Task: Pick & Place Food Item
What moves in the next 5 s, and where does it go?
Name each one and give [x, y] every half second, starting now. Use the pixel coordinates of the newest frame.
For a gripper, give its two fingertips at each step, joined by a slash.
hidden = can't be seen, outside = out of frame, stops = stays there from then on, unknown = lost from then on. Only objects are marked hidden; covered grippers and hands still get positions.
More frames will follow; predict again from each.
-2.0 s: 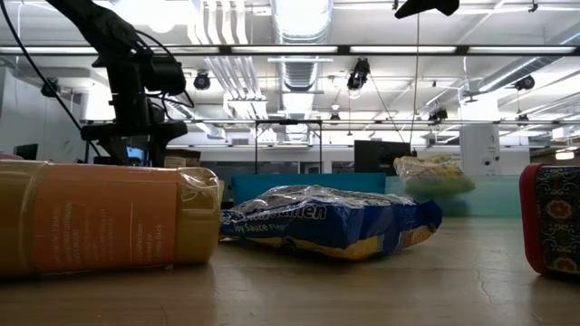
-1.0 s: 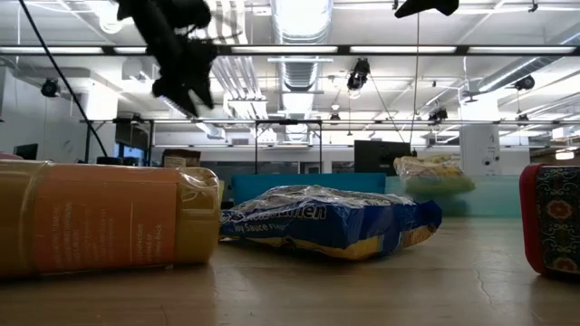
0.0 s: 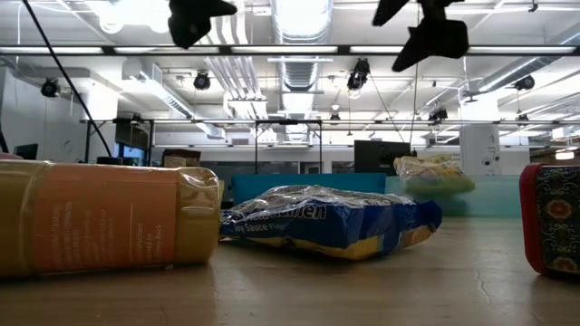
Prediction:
blue ramen packet: [330, 222] [330, 222] [330, 222] [330, 222] [330, 222] [331, 222] [332, 215] [337, 187] [360, 162] [387, 131] [411, 101]
robot's left gripper: [235, 11]/outside outside [190, 11]/outside [187, 11]/outside [186, 14]/outside [183, 20]/outside [181, 23]/outside [180, 26]/outside [179, 29]/outside stops
robot's right gripper: [378, 26]/[395, 69] [306, 93]/[337, 127] [310, 151]/[341, 179] [306, 173]/[336, 203] [314, 191]/[334, 213] [324, 205]/[328, 209] [317, 185]/[317, 185] [324, 127]/[324, 127] [348, 101]/[348, 101] [372, 79]/[372, 79] [398, 54]/[399, 54]

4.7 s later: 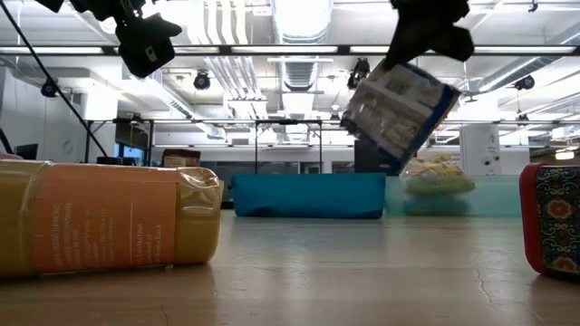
blue ramen packet: [400, 115] [419, 92] [441, 89] [456, 96] [473, 113] [477, 148] [480, 173] [485, 187] [487, 193] [488, 196] [489, 199]
robot's left gripper: [177, 32]/outside [177, 31]/outside [179, 25]/outside [179, 26]/outside [181, 28]/outside [182, 30]/outside [182, 30]/outside [184, 33]/outside [184, 33]/outside [184, 33]/outside [149, 8]/outside
robot's right gripper: [386, 69]/[386, 69] [405, 51]/[405, 51] [428, 54]/[428, 54] [445, 66]/[445, 66] [460, 83]/[460, 83] [474, 122]/[474, 122] [465, 152]/[465, 152] [475, 170]/[476, 170] [480, 172]/[481, 172] [470, 166]/[489, 166] [458, 132]/[475, 138]

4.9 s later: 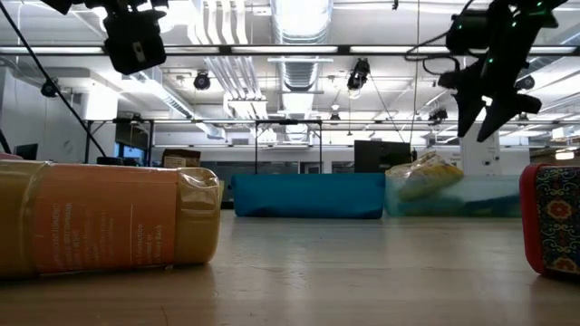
robot's left gripper: [163, 16]/outside [62, 19]/outside outside outside outside outside outside outside outside outside outside
robot's right gripper: [461, 138]/[479, 143] [452, 128]/[466, 135] [441, 122]/[454, 132] [444, 130]/[459, 139] [441, 140]/[455, 149] [450, 87]/[459, 106] [458, 62]/[465, 85] stops

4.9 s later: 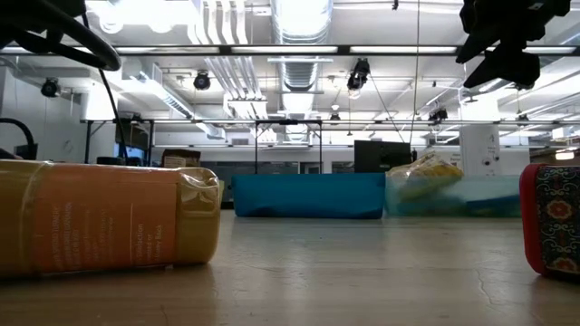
yellow Maruchan ramen packet: hidden hidden hidden [70, 141] [136, 144] [205, 127] [249, 108] [262, 89] [273, 72] [272, 64] [267, 54]
robot's left gripper: outside outside outside [79, 103]/[79, 103] [146, 104]/[146, 104] [225, 83]/[225, 83] [254, 69]/[254, 69] [267, 43]/[267, 43] [273, 25]/[273, 25] [275, 22]/[275, 22] [277, 20]/[277, 20]
robot's right gripper: [459, 63]/[466, 85] [459, 63]/[466, 85] [460, 61]/[467, 84] [447, 52]/[453, 76] [397, 46]/[402, 74] [355, 24]/[364, 76] [306, 15]/[316, 52] [301, 24]/[311, 54] [292, 17]/[302, 46] [295, 23]/[300, 41] [297, 31]/[297, 31]

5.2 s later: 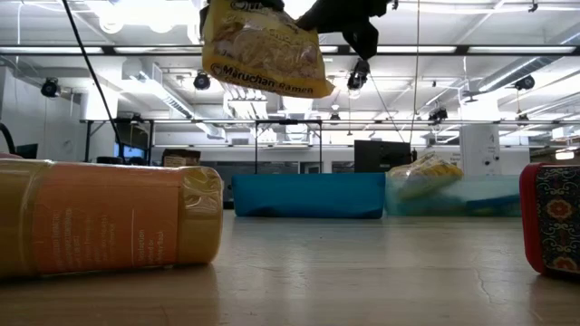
yellow Maruchan ramen packet: [265, 49] [301, 90] [368, 88] [437, 103] [475, 126] [499, 161] [476, 183] stops
robot's left gripper: [281, 12]/[282, 9] outside outside [244, 2]/outside [242, 5]/outside [242, 5]/outside [242, 5]/outside [242, 5]/outside outside [149, 9]/outside [88, 54]/outside
robot's right gripper: [298, 31]/[298, 31] [311, 43]/[311, 43] [370, 50]/[370, 50] [439, 66]/[439, 66] [472, 88]/[472, 88] [485, 133]/[485, 133] [466, 166]/[466, 166] [459, 167]/[465, 166] [460, 145]/[479, 146] [448, 91]/[456, 100] [428, 51]/[415, 71]

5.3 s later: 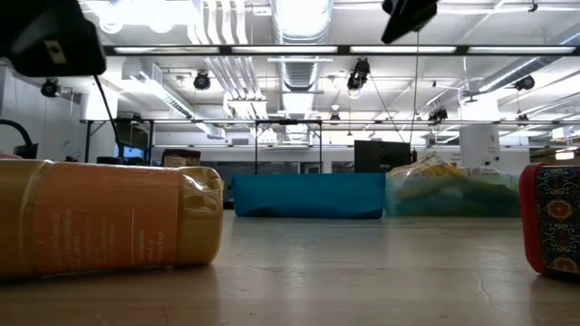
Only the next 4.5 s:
turmeric jar with orange label: [77, 218] [77, 218] [82, 218] [84, 217] [92, 217] [129, 217] [145, 216] [156, 216] [187, 180] [267, 79]
robot's left gripper: outside outside outside outside outside [41, 217]/outside [115, 202]/[74, 184] [134, 220]/[83, 225] [133, 237]/[96, 240] [227, 122]/[253, 74]
robot's right gripper: [404, 21]/[386, 44] outside/[366, 2] outside outside outside/[338, 6] outside/[340, 8] outside/[344, 52] outside/[345, 44] outside/[349, 38] outside

